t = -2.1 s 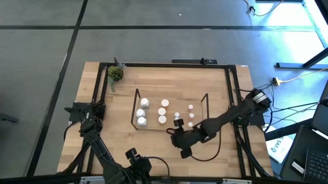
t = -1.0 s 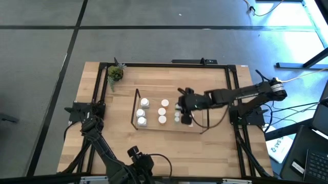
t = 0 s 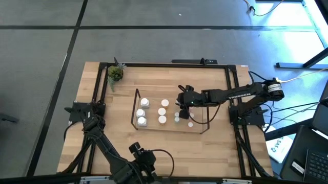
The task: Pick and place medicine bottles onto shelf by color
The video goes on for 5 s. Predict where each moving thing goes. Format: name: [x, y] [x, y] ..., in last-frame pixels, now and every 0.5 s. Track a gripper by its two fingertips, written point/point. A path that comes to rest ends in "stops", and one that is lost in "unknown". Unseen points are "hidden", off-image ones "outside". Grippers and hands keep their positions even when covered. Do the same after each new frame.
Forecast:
robot's left gripper: [150, 152]/[155, 159] [150, 150]/[155, 157] [150, 150]/[155, 157] [150, 150]/[155, 157] [150, 150]/[154, 157] [150, 150]/[154, 157] [150, 150]/[155, 157] [150, 151]/[153, 158] [150, 150]/[151, 153] [142, 143]/[142, 143] [130, 141]/[130, 141]
robot's right gripper: [176, 104]/[177, 100] [175, 105]/[175, 101] [175, 108]/[175, 104] [176, 109]/[175, 105] [175, 108]/[174, 104] [175, 109]/[174, 103] [176, 109]/[175, 103] [177, 109]/[177, 106] [190, 110]/[190, 110] [220, 128]/[220, 128] [229, 126]/[229, 126]

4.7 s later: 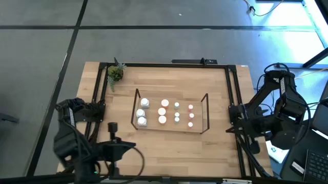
robot's left gripper: [136, 144]/[136, 144] [126, 130]/[126, 130] [125, 122]/[125, 122] [137, 127]/[137, 127] [138, 122]/[138, 122] [132, 120]/[132, 120] stops
robot's right gripper: [226, 132]/[226, 132] [229, 122]/[229, 122] [231, 128]/[231, 128] [226, 137]/[226, 137] [218, 134]/[218, 134] [220, 127]/[220, 127] [216, 124]/[216, 124] [213, 126]/[213, 126] stops

